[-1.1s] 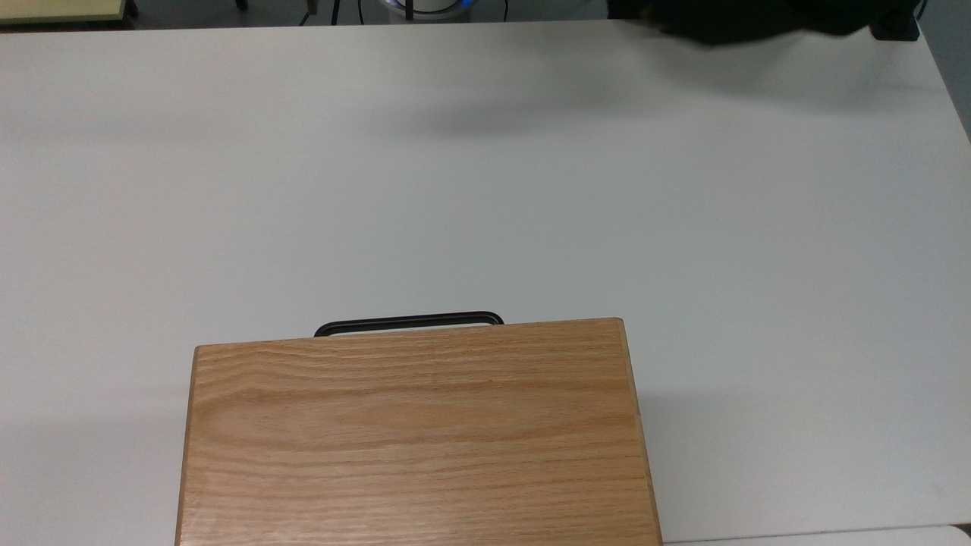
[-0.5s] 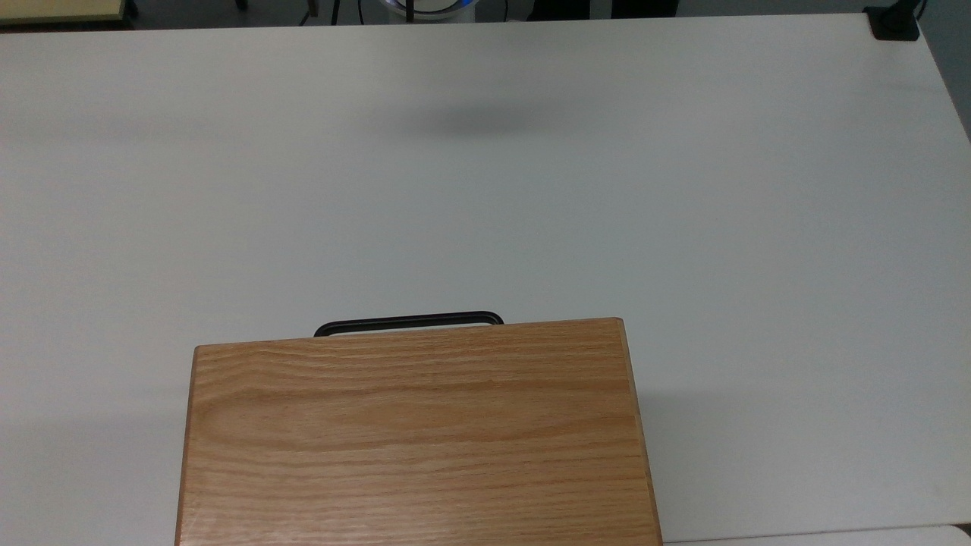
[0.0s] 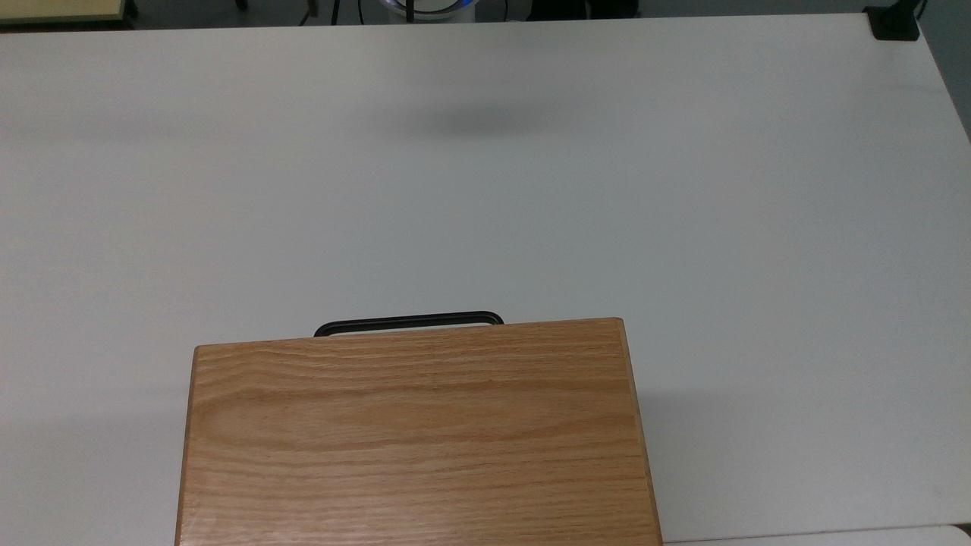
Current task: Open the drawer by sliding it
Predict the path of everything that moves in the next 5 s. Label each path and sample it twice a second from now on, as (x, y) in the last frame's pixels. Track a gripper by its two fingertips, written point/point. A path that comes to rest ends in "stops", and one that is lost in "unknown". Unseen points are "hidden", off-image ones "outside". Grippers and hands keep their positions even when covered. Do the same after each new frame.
wooden drawer with black handle: (417, 461) (417, 461) (417, 461) (417, 461) (417, 461) (417, 461) (417, 453) (415, 396) (414, 302) (411, 242) (410, 225)
gripper: (322, 15)/(408, 19) (324, 21)/(409, 25) (343, 87)/(420, 101) (374, 200)/(392, 234) (375, 282)/(375, 299) (394, 319)/(396, 339) (403, 343)/(403, 350) (406, 281)/(407, 288) (408, 193)/(411, 199) (408, 127)/(413, 133) (409, 94)/(428, 118)

